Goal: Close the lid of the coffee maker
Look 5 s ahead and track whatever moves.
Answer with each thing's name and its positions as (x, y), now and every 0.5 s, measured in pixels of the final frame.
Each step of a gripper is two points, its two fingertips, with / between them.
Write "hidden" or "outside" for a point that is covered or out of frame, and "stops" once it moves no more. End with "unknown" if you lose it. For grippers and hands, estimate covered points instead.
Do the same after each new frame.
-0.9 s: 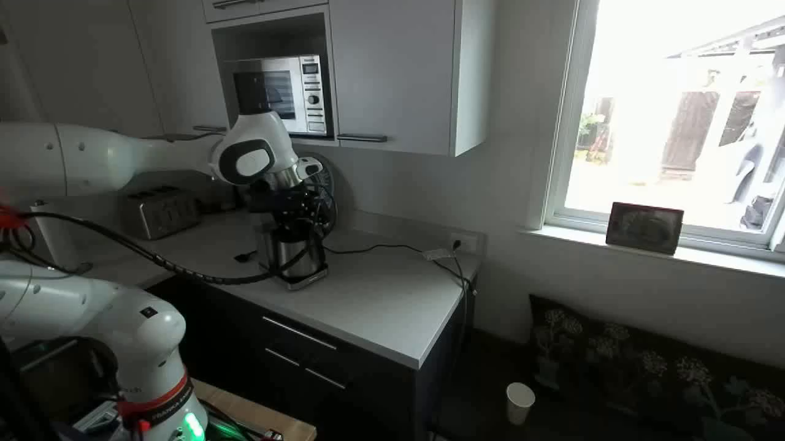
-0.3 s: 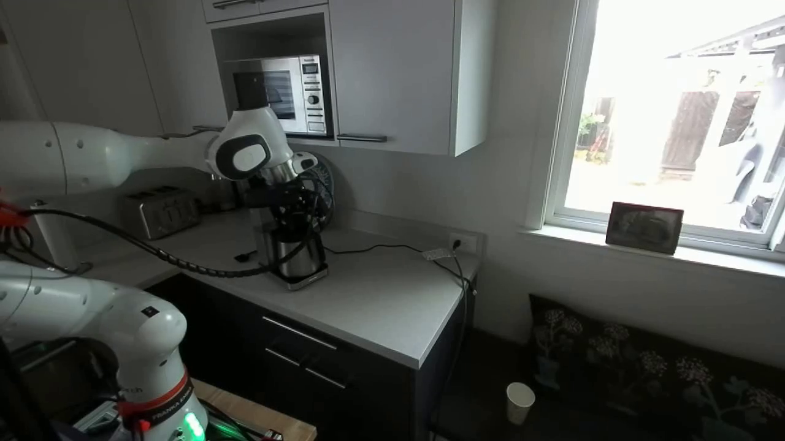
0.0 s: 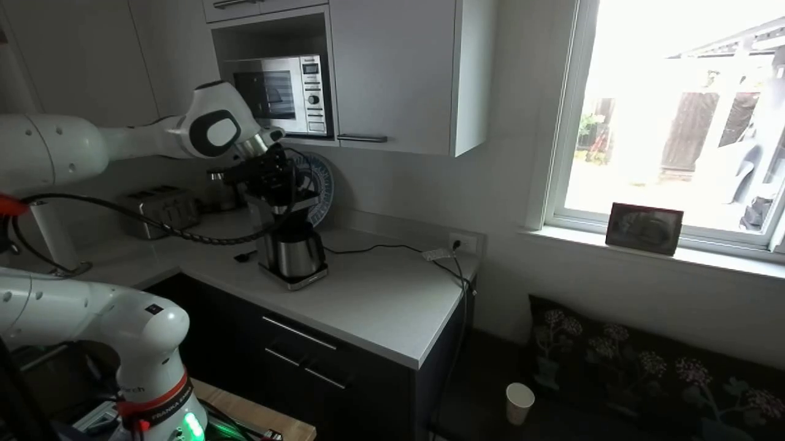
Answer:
black coffee maker lid: (266, 165) (266, 165) (266, 165) (266, 165) (266, 165) (266, 165) (266, 165) (266, 165) (267, 165) (270, 164) (277, 178)
gripper: (303, 197)/(276, 205) (268, 163)/(245, 179) (263, 160)/(241, 177) (257, 158)/(236, 175) (247, 155)/(228, 170) (251, 149)/(238, 166) (250, 151)/(239, 165) (252, 150)/(242, 163) (256, 146)/(246, 158) (267, 141)/(257, 154) (274, 130)/(264, 146)

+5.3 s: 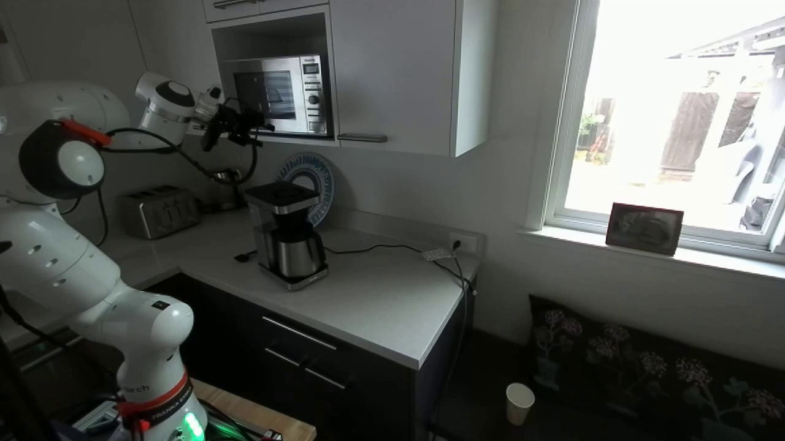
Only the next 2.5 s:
gripper: (275, 129)/(264, 144) (279, 139)/(261, 147) (279, 150)/(260, 155) stops

